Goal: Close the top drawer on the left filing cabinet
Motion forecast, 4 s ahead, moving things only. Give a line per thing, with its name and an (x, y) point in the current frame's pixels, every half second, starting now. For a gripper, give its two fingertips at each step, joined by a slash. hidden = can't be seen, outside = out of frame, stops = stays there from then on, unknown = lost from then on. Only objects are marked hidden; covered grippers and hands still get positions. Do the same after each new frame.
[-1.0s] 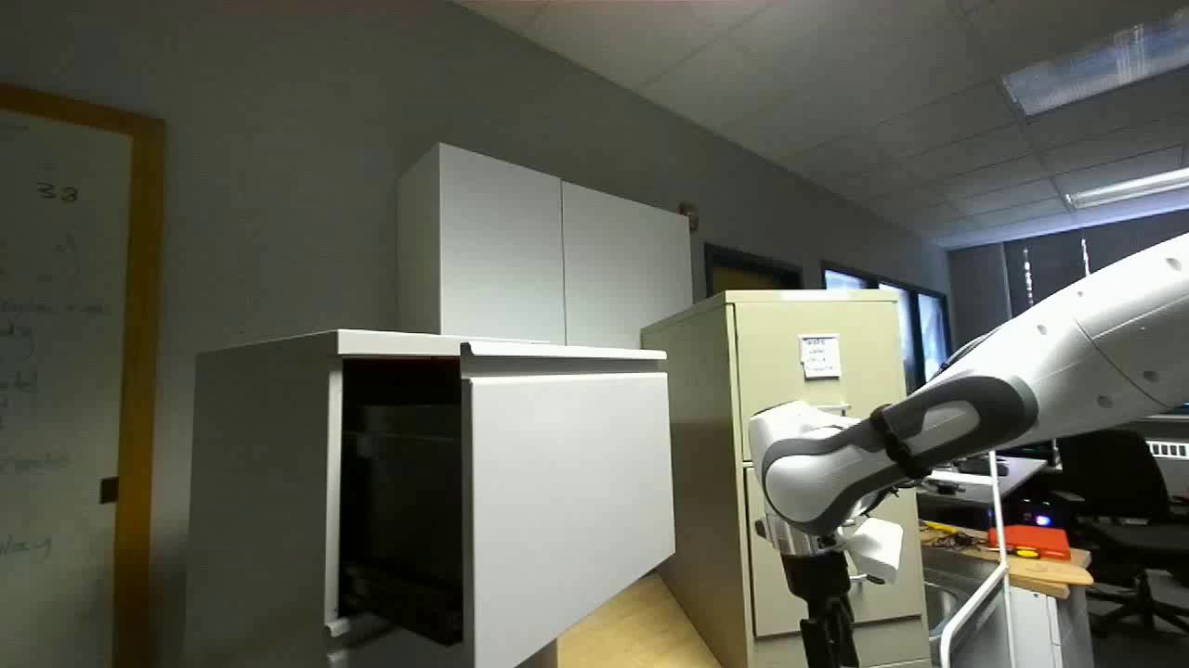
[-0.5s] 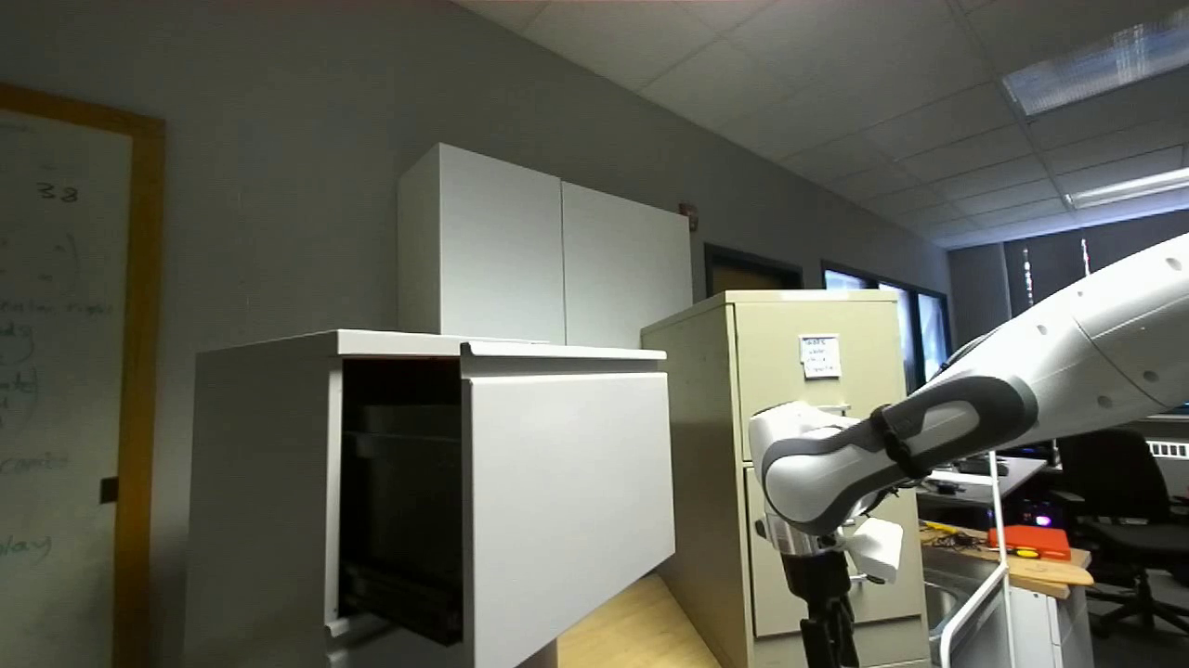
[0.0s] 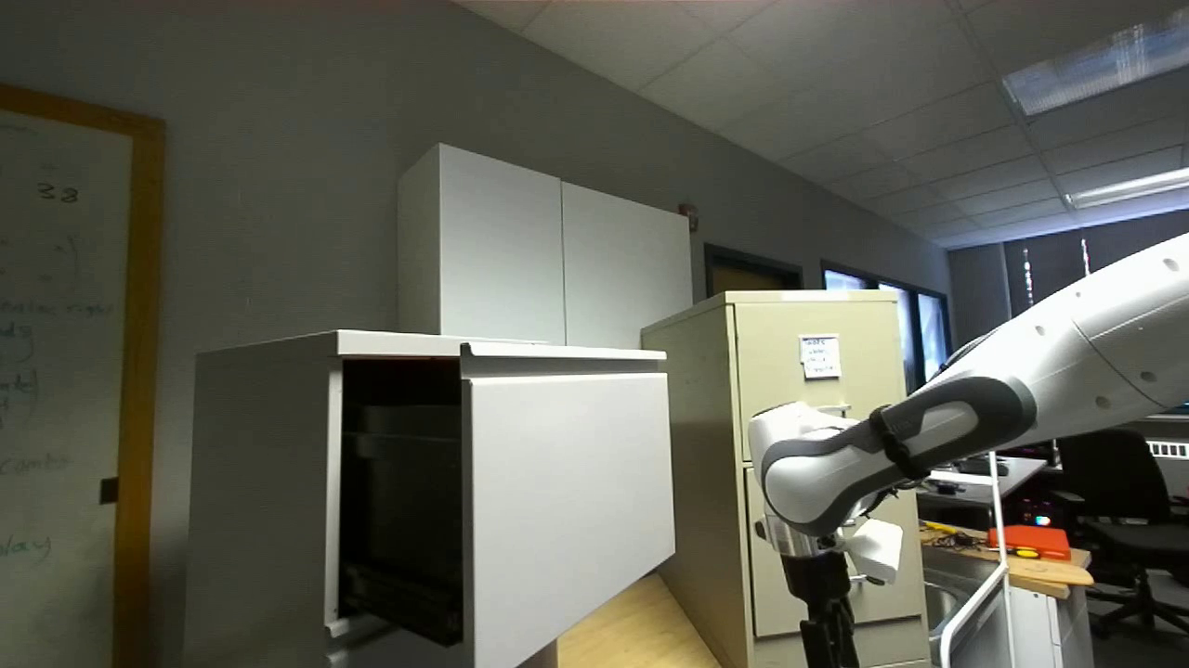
light gray cabinet drawer: (511, 488) (511, 488) (511, 488) (511, 488) (505, 488) (500, 488) (485, 485) (466, 480) (447, 474)
gripper: outside (832, 655)/outside (781, 598)/(775, 624) (723, 534)/(723, 536) (659, 482)/(658, 484) (594, 468)/(593, 469) (543, 463)/(542, 463) (474, 459)/(473, 460) (425, 463)/(425, 463)

